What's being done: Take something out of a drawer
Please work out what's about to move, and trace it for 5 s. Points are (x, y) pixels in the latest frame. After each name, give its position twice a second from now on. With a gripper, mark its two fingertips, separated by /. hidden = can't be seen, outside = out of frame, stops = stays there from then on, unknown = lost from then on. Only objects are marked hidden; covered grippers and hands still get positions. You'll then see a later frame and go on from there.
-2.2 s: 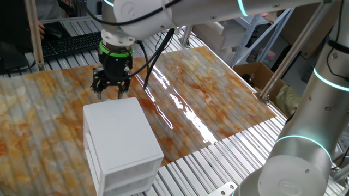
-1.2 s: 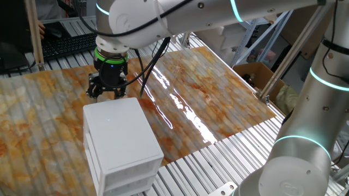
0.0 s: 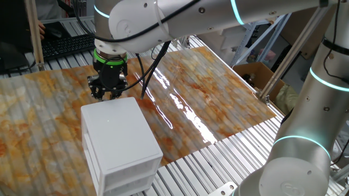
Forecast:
translucent plastic drawer: (120, 139) (120, 139) (120, 138) (120, 138) (119, 136) (118, 133) (116, 131) (115, 128) (115, 128) (114, 126) (113, 124)
gripper: (101, 104)/(108, 103) (101, 104)/(108, 103) (101, 104)/(108, 103) (101, 103)/(108, 103) (100, 102)/(107, 101) (99, 100)/(106, 100) (98, 99)/(105, 98) (97, 97)/(104, 96) (96, 96)/(103, 95) (96, 95)/(103, 94) (94, 94)/(101, 93)

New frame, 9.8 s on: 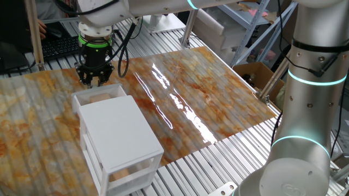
translucent plastic drawer: (109, 117) (109, 117) (109, 117) (108, 116) (107, 113) (104, 109) (102, 106) (101, 105) stops
wooden block: (103, 105) (103, 105) (103, 105) (101, 103) (100, 101) (98, 98) (97, 95) (96, 94) stops
gripper: (91, 90)/(98, 89) (91, 90)/(98, 89) (91, 90)/(98, 89) (90, 89)/(97, 88) (87, 87)/(94, 86) (86, 83)/(93, 83) (85, 82)/(92, 81) (84, 80)/(91, 79) stops

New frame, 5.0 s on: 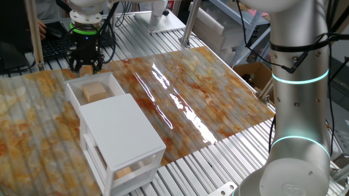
gripper: (80, 79)/(91, 78) (71, 75)/(94, 75) (74, 71)/(94, 71) (76, 70)/(94, 70) (77, 73)/(95, 72) (73, 77)/(97, 75) (76, 83)/(99, 80) (79, 87)/(101, 83) (82, 92)/(104, 89) (81, 94)/(104, 91) (81, 95)/(102, 92)

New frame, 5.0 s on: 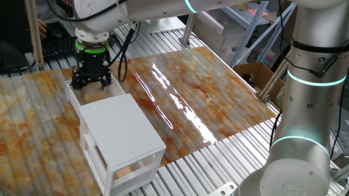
wooden block: (94, 93) (94, 93) (94, 93) (94, 93) (94, 93) (95, 92) (98, 90) (99, 91) (101, 89) (105, 86) (107, 80)
gripper: (80, 95)/(102, 92) (84, 96)/(100, 93) (84, 96)/(101, 93) (84, 96)/(100, 93) (84, 96)/(100, 93) (84, 96)/(100, 93) (87, 86)/(103, 84) (88, 87)/(104, 84) (91, 84)/(107, 82) (95, 79)/(111, 77) (97, 74)/(113, 73)

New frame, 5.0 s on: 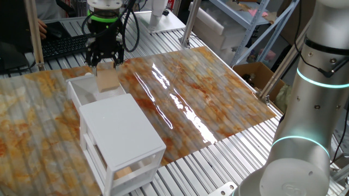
wooden block: (107, 80) (111, 75) (114, 71) (119, 68) (125, 69) (132, 69) (135, 70) (135, 73) (134, 77) (133, 81) (131, 85)
gripper: (97, 74)/(113, 72) (100, 70)/(116, 68) (103, 66)/(119, 64) (110, 62)/(125, 60) (117, 63)/(131, 59) (123, 65)/(136, 61) (126, 67)/(139, 63) (126, 69)/(138, 66) (124, 74)/(136, 71) (122, 80)/(134, 76) (121, 84)/(133, 80)

